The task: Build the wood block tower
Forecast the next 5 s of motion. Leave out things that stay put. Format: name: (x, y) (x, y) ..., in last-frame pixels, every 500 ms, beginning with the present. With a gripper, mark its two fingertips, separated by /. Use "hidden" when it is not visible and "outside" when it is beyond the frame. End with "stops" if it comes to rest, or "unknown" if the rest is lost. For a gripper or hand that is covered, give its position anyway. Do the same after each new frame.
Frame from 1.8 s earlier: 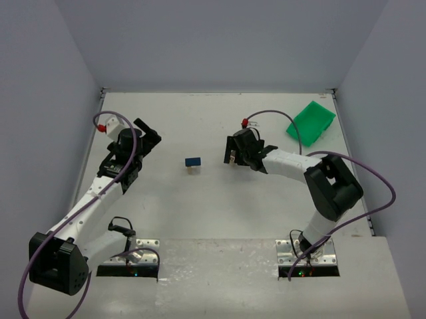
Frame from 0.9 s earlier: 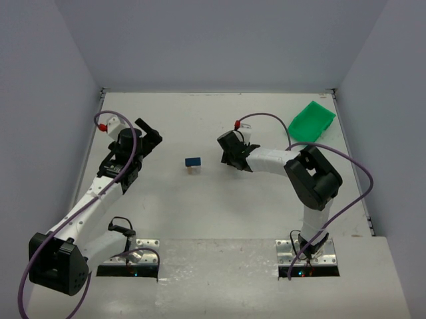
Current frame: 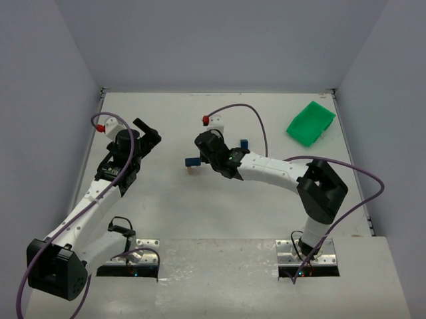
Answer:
robot's right gripper: (203, 150)/(208, 149) (184, 152)/(189, 151) (181, 155)/(186, 154) (184, 155)/(189, 155) (185, 155)/(190, 155) (185, 157)/(191, 156) (185, 156)/(193, 155) (185, 156)/(194, 155) stops

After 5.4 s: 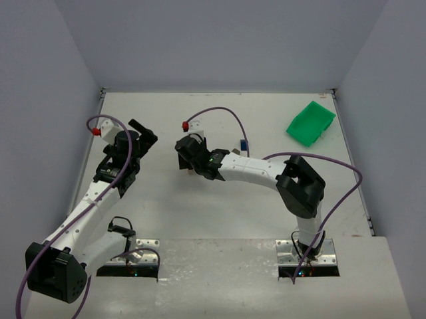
dark olive cube: (235, 154) (235, 154) (235, 154) (235, 154) (235, 154) (235, 154) (235, 154) hidden (229, 152) (215, 153) (200, 152)
robot's right gripper: (182, 158)/(194, 157) (182, 160)/(194, 159) (181, 162)/(194, 161) (180, 162)/(193, 161) (198, 155)/(212, 154) (233, 147)/(255, 142) (225, 158)/(238, 146) (229, 158)/(239, 150) (233, 156)/(236, 153) (219, 150)/(221, 145) (203, 157)/(202, 151)

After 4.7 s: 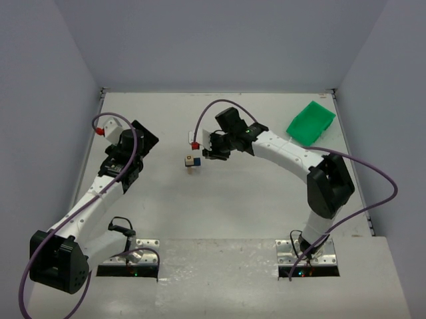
dark olive cube: (207, 153) (197, 152) (193, 156) (193, 156) (191, 156) (190, 156) (190, 157) (189, 157) (189, 156) (188, 156) hidden
robot's right gripper: (211, 157)/(211, 151) (201, 157)/(201, 151) (200, 160)/(200, 155) (201, 161)/(201, 156) (199, 161)/(199, 156) stops

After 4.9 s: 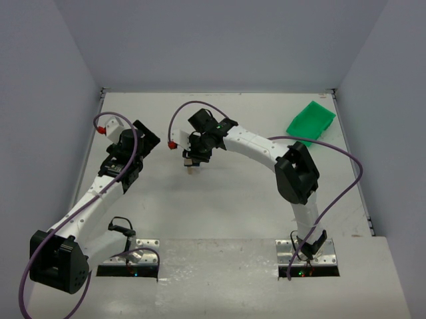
robot's left gripper: (134, 149)/(153, 134) (135, 149)/(153, 134) (135, 149)/(153, 134) (135, 149)/(153, 134) (135, 148)/(153, 134) (135, 148)/(153, 134) (136, 148)/(154, 134) (141, 153)/(160, 139) (146, 169)/(164, 156) (158, 177)/(176, 167) (162, 175)/(180, 166)
robot's right gripper: (196, 161)/(197, 155) (196, 160)/(196, 155) (196, 161)/(197, 156) (196, 161)/(197, 156) (195, 162)/(196, 156) (195, 163)/(196, 155) (195, 170)/(198, 149) (207, 174)/(211, 152) (219, 164)/(236, 151) (221, 161)/(239, 150) (222, 160)/(240, 149)

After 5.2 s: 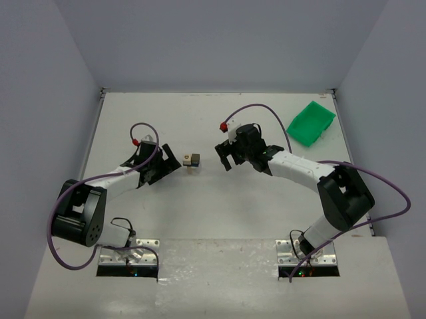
robot's left gripper: (162, 175)/(180, 166) (163, 175)/(181, 166) (164, 174)/(182, 165) (166, 174)/(185, 166) (165, 171)/(183, 163) (162, 169)/(181, 160) (163, 167)/(182, 158) stops
robot's right gripper: (222, 160)/(240, 149) (222, 160)/(240, 149) (222, 160)/(240, 149) (222, 160)/(240, 149) (222, 160)/(240, 149) (213, 157)/(231, 146) (206, 158)/(223, 146) (204, 156)/(222, 145) stops

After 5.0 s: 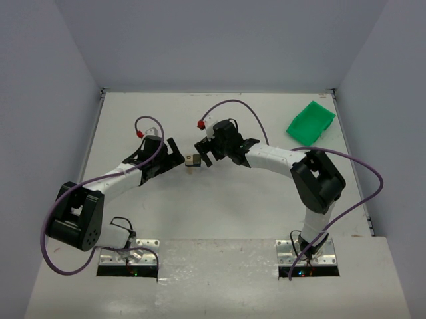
small blue block: hidden hidden hidden (244, 145) (245, 145) (246, 145) (244, 143) (219, 136) (190, 143) (188, 155) (188, 155)
robot's left gripper: (166, 167)/(184, 159) (165, 168)/(184, 160) (162, 169)/(181, 160) (149, 159)/(168, 146) (144, 155)/(162, 141) (144, 155)/(162, 141) (145, 156)/(163, 142) (145, 156)/(164, 143) (143, 155)/(161, 141) (139, 158)/(157, 142) (139, 158)/(157, 143)
robot's right gripper: (202, 158)/(219, 145) (204, 158)/(221, 146) (209, 157)/(227, 147) (237, 133)/(257, 132) (237, 139)/(255, 139) (242, 140)/(249, 140) (245, 145)/(250, 145) (216, 139)/(219, 135) (191, 149)/(192, 143) (191, 158)/(191, 152) (191, 159)/(191, 152)

